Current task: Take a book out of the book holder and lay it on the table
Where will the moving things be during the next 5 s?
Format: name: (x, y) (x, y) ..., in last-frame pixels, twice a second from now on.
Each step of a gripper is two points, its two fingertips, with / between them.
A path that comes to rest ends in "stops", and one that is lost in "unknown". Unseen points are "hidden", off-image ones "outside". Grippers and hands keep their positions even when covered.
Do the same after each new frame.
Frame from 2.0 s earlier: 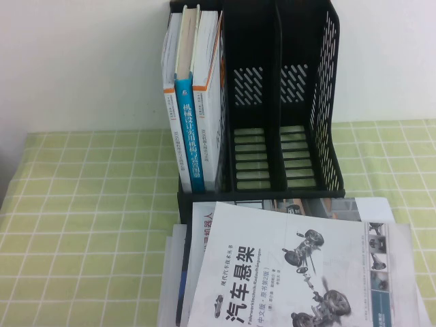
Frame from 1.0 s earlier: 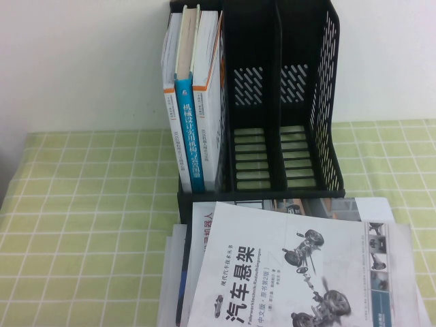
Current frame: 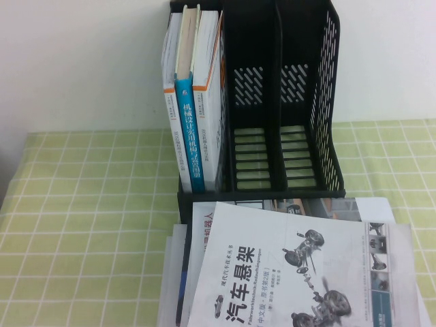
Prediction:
white and orange ROS book: (210, 102) (210, 102) (210, 102) (210, 102) (210, 102) (210, 102) (213, 102) (219, 101) (218, 103) (254, 51) (314, 37)
robot's left gripper: outside outside outside outside (127, 102)/(127, 102) (183, 35)/(183, 35) (182, 61)/(182, 61) (181, 65)/(181, 65) (181, 65)/(181, 65) (184, 68)/(184, 68) (165, 58)/(166, 58)
robot's right gripper: outside outside outside outside (384, 153)/(384, 153) (243, 125)/(255, 118) (193, 105)/(214, 94) (208, 116)/(230, 104) (210, 138)/(223, 132) (254, 23)/(265, 19) outside

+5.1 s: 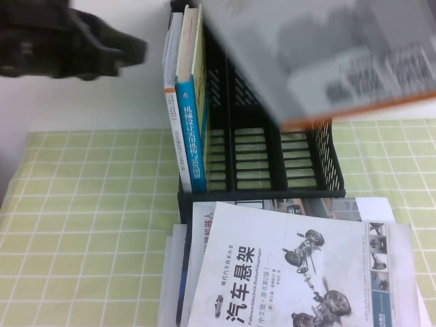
white and orange ROS book: (327, 37) (293, 174) (300, 196) (307, 227) (315, 243) (316, 256) (319, 272) stops
robot's left gripper: (141, 49)/(141, 49) (58, 209)/(58, 209) (99, 268)/(99, 268) (104, 268)/(104, 268) (110, 275)/(110, 275) (109, 277)/(109, 277) (108, 276)/(108, 276) (97, 277)/(97, 277) (86, 264)/(86, 264) (73, 240)/(73, 240) (82, 251)/(82, 251)
robot's right gripper: outside (323, 133)/(321, 109) (285, 163)/(285, 145) (265, 269)/(271, 255) (286, 282)/(288, 267) outside/(297, 298) outside/(199, 243) (409, 18)/(410, 17) outside outside outside

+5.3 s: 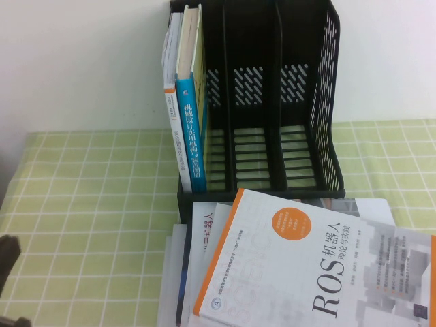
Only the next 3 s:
robot's left gripper: (16, 244)/(16, 244) outside stops

